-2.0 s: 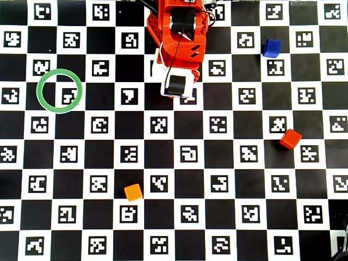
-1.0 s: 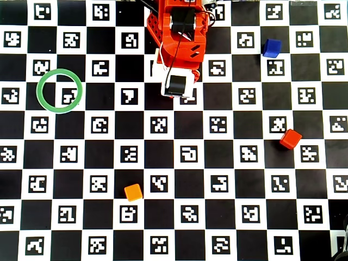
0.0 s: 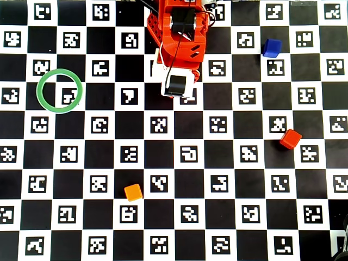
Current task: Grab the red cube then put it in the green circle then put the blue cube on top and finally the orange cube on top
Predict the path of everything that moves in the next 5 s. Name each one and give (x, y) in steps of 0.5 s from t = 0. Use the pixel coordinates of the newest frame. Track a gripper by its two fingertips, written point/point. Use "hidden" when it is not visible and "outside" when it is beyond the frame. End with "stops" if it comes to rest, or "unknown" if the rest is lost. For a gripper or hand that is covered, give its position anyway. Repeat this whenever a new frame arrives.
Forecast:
red robot gripper: (171, 97)/(173, 98) (171, 97)/(173, 98) (171, 97)/(173, 98) (171, 97)/(173, 98) (172, 97)/(175, 99) (183, 100)/(188, 103) (209, 103)/(218, 112) (249, 109)/(273, 134) (272, 122)/(299, 151) (285, 129)/(313, 156) (289, 131)/(319, 157)

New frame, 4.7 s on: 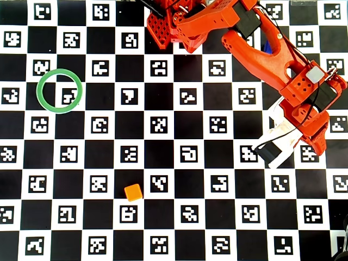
red robot gripper: (290, 129)/(319, 155) (289, 132)/(319, 158) (287, 133)/(313, 156) (286, 134)/(300, 147) (283, 138)/(296, 150) (214, 132)/(223, 147) (110, 98)/(116, 115) (73, 86)/(77, 104) (52, 79)/(54, 98) (54, 80)/(57, 98) (55, 81)/(59, 98)

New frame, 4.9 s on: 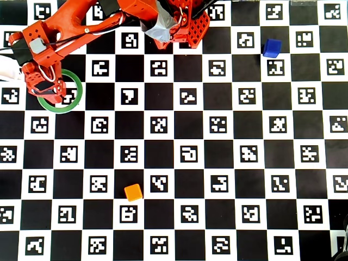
red robot gripper: (55, 81)/(59, 98) (55, 81)/(58, 98) (55, 81)/(58, 100) (55, 81)/(59, 111) (48, 78)/(51, 113) (47, 74)/(45, 117) (112, 92)/(108, 136) (177, 101)/(172, 146) (236, 91)/(230, 137) (266, 71)/(256, 116) (274, 51)/(270, 96)

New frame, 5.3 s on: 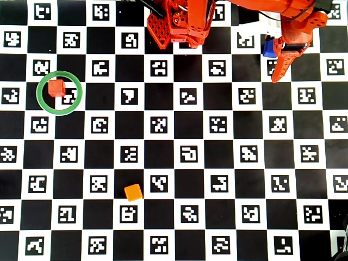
blue cube: (272, 48) (272, 48) (272, 48) (272, 48) (272, 48) (272, 49) (272, 50) (272, 52) (271, 55) (271, 57) (271, 60)
red robot gripper: (274, 39)/(273, 83) (282, 30)/(285, 72) (284, 27)/(288, 69) (282, 32)/(285, 75) (277, 34)/(282, 76) (274, 37)/(280, 76) (273, 40)/(278, 76) (272, 44)/(276, 75) (272, 46)/(275, 72) (272, 49)/(274, 70) (272, 52)/(274, 72)

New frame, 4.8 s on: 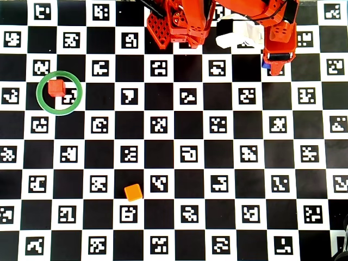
blue cube: (270, 60) (272, 61) (270, 65) (243, 92) (215, 118) hidden hidden hidden (61, 76) (58, 78) (56, 81)
red robot gripper: (271, 52)/(273, 72) (272, 52)/(275, 72) (271, 57)/(273, 77) (244, 83)/(247, 104) (216, 109)/(221, 130) (148, 116)/(148, 137) (80, 95)/(84, 114) (59, 80)/(62, 100) (55, 70)/(60, 90) (55, 70)/(62, 89) (54, 73)/(60, 92)

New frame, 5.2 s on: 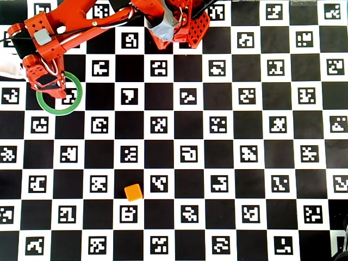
red robot gripper: (54, 74)/(61, 93) (53, 74)/(60, 93) (53, 74)/(59, 94) (52, 75)/(57, 96) (53, 78)/(60, 106) (56, 80)/(64, 117) (64, 90)/(73, 133) (95, 128)/(108, 169) (123, 165)/(142, 203) (134, 181)/(153, 217) (129, 183)/(147, 217)

